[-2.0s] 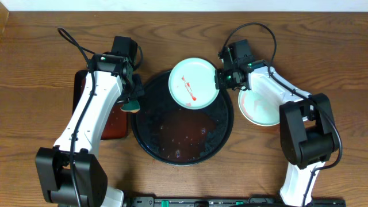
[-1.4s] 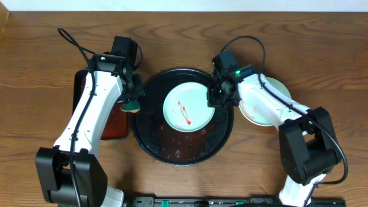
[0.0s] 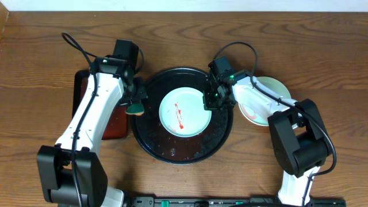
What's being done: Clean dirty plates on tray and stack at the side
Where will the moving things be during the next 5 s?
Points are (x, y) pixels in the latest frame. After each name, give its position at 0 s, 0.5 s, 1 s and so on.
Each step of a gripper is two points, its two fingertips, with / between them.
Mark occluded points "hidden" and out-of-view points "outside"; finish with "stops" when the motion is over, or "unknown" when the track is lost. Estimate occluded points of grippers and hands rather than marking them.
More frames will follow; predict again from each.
green and yellow sponge: (135, 103) (154, 110) (169, 114) (181, 114) (184, 115) (177, 120) (177, 114) (171, 114) (176, 112) (181, 110) (172, 117)
robot's left gripper: (132, 99)/(133, 99) (155, 103)/(157, 103) (166, 112)/(167, 112) (182, 116)/(183, 116) (185, 107)/(187, 107) (176, 121)/(177, 121) (182, 108)/(184, 108) (162, 113)/(163, 113) (183, 114)/(184, 114) (169, 105)/(171, 105) (167, 118)/(168, 118)

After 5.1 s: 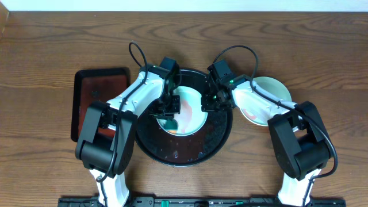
pale green plate: (182, 111) (185, 113) (191, 110) (200, 99) (205, 92) (207, 92) (213, 95) (251, 98) (264, 100) stops
green and yellow sponge: (171, 118) (159, 100) (145, 89) (144, 90) (144, 90) (139, 92) (113, 99) (107, 102) (106, 102) (108, 103) (110, 104)
robot's left gripper: (170, 119)/(171, 119) (156, 84)/(157, 84) (142, 84)/(143, 84) (141, 85)/(143, 85) (141, 85)/(143, 85) (140, 86)/(141, 86) (107, 95)/(109, 94) (102, 98)/(104, 98) (102, 98)/(104, 98) (103, 98)/(105, 97) (100, 102)/(118, 100)
robot's right gripper: (205, 108)/(205, 108) (205, 110)/(205, 110) (218, 99)/(218, 99) (219, 95)/(219, 95) (228, 88)/(228, 88) (218, 96)/(218, 96) (234, 96)/(234, 96) (282, 104)/(282, 104) (287, 109)/(293, 112) (279, 98)/(298, 106) (276, 95)/(303, 105)

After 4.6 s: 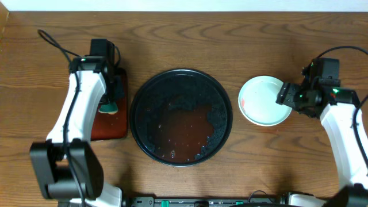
robot's left gripper: (105, 99)/(107, 99) (99, 105)/(118, 103) (100, 103)/(121, 96) (101, 103)/(122, 96) (101, 103)/(122, 96) (101, 103)/(122, 96) (101, 103)/(122, 96) (101, 103)/(122, 96) (77, 93)/(102, 82) (84, 105)/(111, 101) (100, 116)/(124, 115)
robot's right gripper: (278, 94)/(300, 103) (276, 97)/(304, 107) (293, 104)/(328, 114) (297, 121)/(333, 130) (299, 99)/(335, 104) (275, 114)/(306, 115) (272, 116)/(301, 118) stops

